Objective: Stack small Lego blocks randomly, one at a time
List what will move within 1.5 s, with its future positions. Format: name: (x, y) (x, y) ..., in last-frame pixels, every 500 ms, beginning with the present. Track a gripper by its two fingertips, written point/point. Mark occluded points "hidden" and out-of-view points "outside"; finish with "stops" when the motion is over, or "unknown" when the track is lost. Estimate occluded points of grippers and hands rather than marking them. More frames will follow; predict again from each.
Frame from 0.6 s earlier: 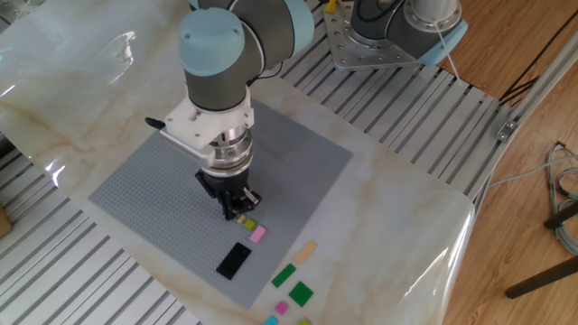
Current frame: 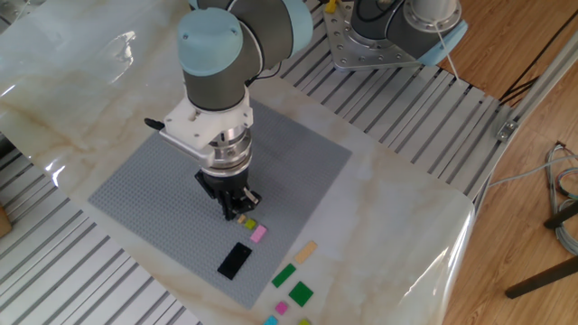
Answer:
gripper: (232, 214)/(230, 213) (239, 217)/(223, 208) (232, 209)/(228, 207) (225, 196)/(225, 195)

